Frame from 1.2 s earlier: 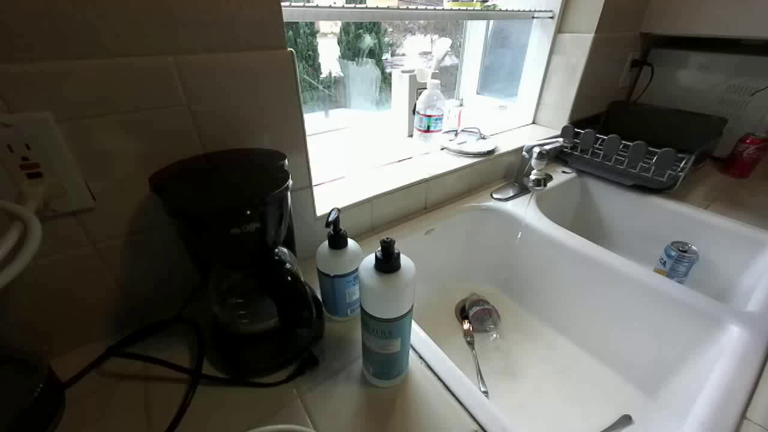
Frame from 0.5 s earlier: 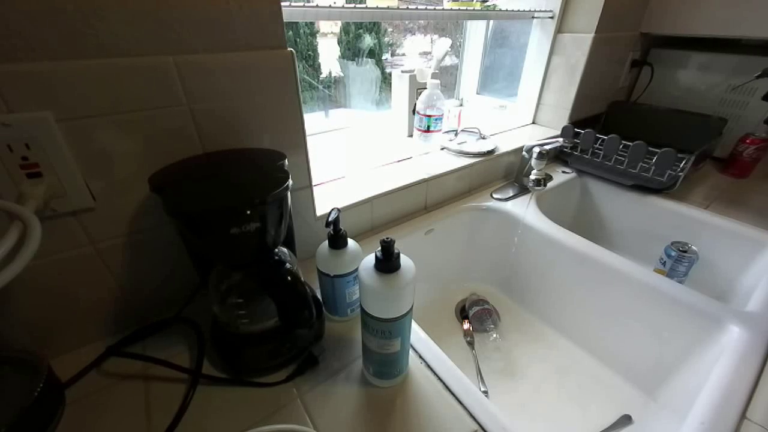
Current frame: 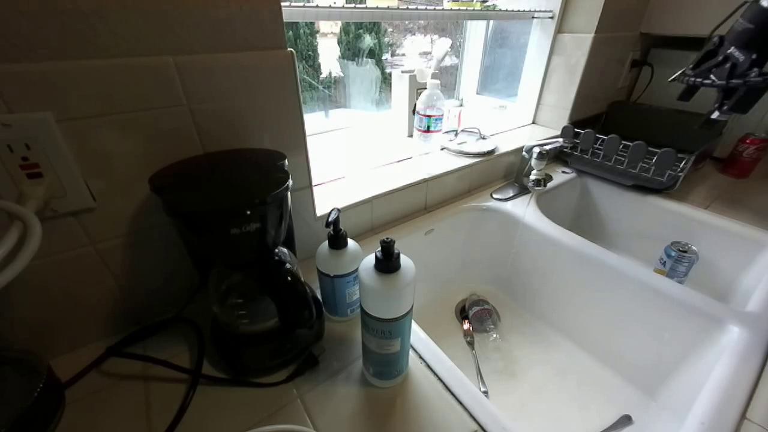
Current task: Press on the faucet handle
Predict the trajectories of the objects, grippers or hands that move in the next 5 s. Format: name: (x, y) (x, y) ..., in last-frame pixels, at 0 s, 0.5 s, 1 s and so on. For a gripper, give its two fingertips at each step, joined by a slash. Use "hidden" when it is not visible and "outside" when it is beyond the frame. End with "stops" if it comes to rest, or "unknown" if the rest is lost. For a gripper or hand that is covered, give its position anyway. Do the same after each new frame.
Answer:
gripper: (681, 102)/(699, 129) (598, 109)/(619, 135) (585, 112)/(607, 137) (566, 120)/(589, 146) (559, 130)/(576, 160) (571, 133)/(588, 163) (572, 140)/(590, 170) (570, 139)/(588, 169) (564, 142)/(584, 171) (563, 146)/(587, 172) (560, 151)/(585, 175)

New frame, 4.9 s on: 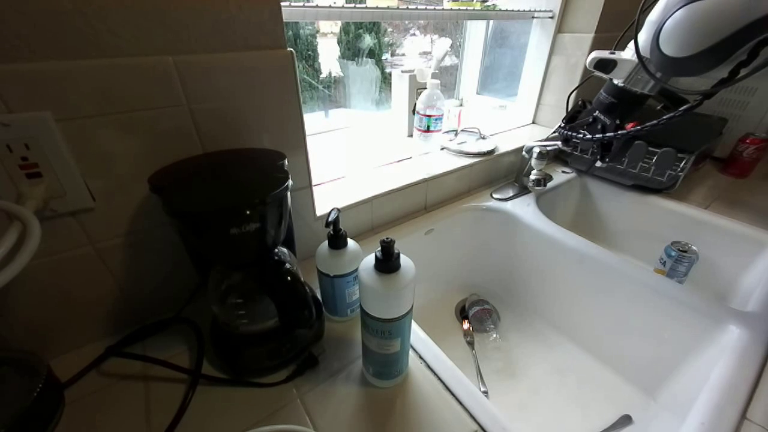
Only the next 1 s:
gripper: (560, 150)/(586, 174) (554, 138)/(576, 165) (551, 124)/(575, 153)

